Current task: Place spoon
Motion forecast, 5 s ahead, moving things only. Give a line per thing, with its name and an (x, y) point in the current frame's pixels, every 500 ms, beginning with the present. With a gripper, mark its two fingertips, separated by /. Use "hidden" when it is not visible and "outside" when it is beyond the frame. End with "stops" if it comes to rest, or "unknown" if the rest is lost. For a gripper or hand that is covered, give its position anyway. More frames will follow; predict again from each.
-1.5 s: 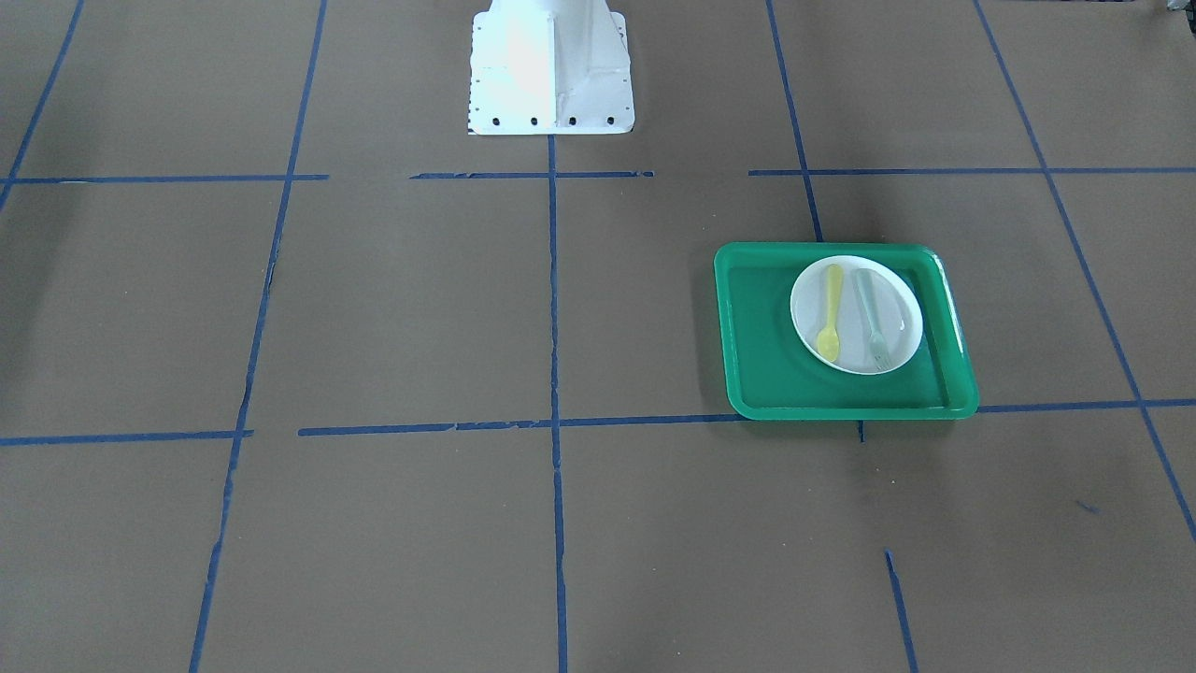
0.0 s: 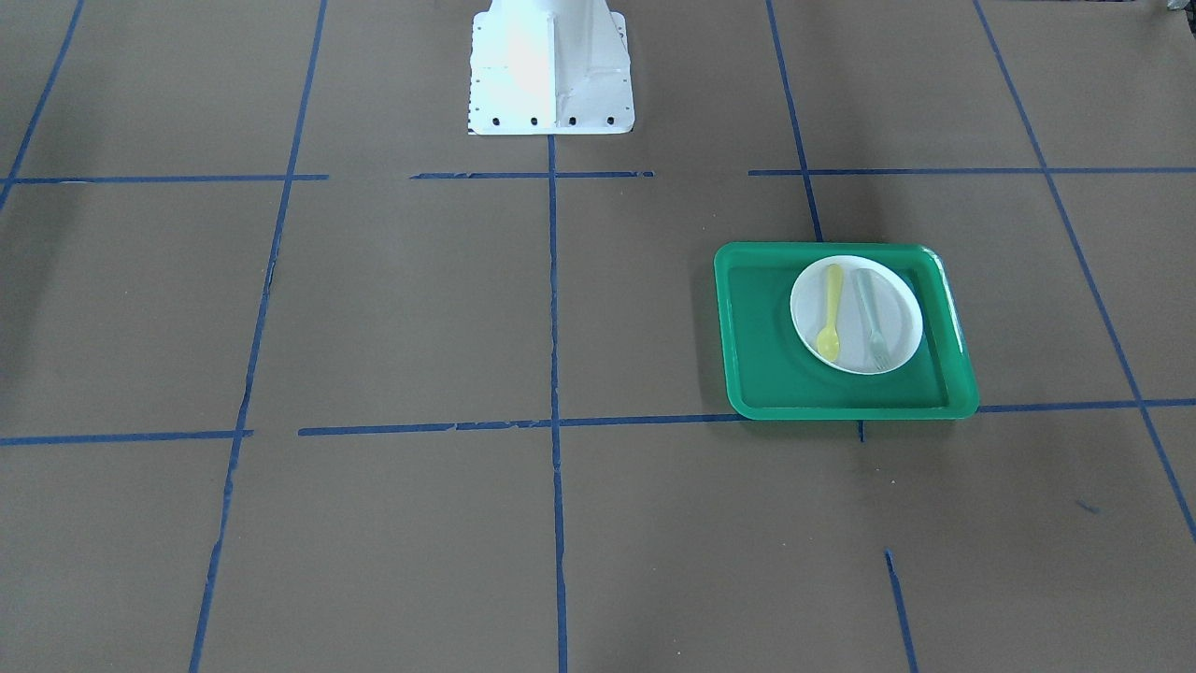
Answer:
robot's left gripper: outside outside/(1127, 255) (988, 323)/(925, 305) (895, 334)/(844, 318) (866, 337)/(819, 323) (855, 337)/(812, 323) (848, 334)/(813, 323) (843, 333)/(816, 324) (832, 326)/(825, 324) stops

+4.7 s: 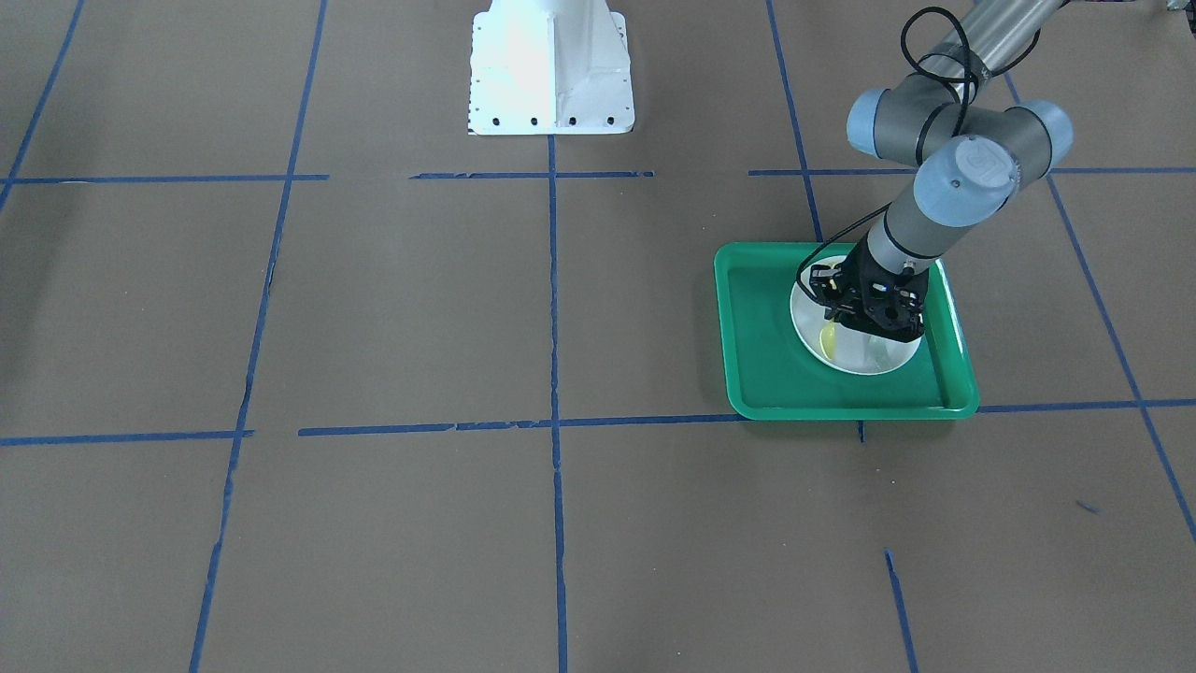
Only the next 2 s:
robot's left gripper: (833, 324)/(826, 322) (826, 313)/(825, 313) (827, 308)/(826, 308) (879, 318)/(868, 315) (1076, 332)/(1008, 313)

